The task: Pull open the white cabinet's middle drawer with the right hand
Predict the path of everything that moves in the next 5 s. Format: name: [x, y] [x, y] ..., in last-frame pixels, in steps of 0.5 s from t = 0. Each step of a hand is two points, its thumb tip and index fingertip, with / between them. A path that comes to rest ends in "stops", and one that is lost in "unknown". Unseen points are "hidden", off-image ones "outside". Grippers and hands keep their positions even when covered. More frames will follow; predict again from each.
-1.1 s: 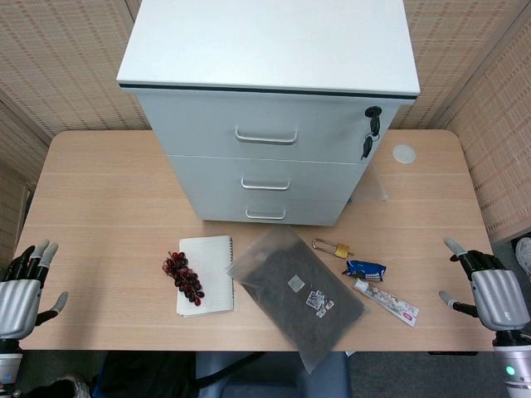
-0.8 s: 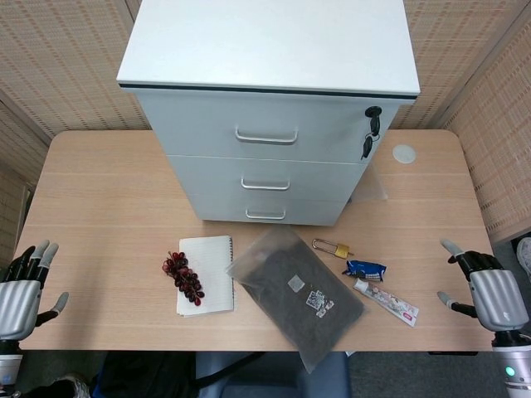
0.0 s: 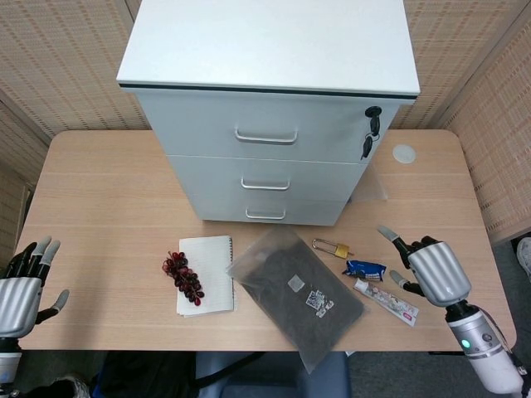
white middle drawer: [266, 178] [266, 178] [266, 178] [266, 178] [266, 179] [265, 186] [265, 195] [264, 202] stops
right robot hand: [392, 273]/[380, 228] [342, 242]/[319, 201] [316, 228]/[289, 188] [303, 220]/[277, 182] [301, 218]/[277, 185] [300, 230]/[275, 199] [301, 249]/[274, 220] [300, 267]/[271, 239] [306, 280]/[274, 250] [361, 275]/[338, 241] [429, 265]/[416, 228]

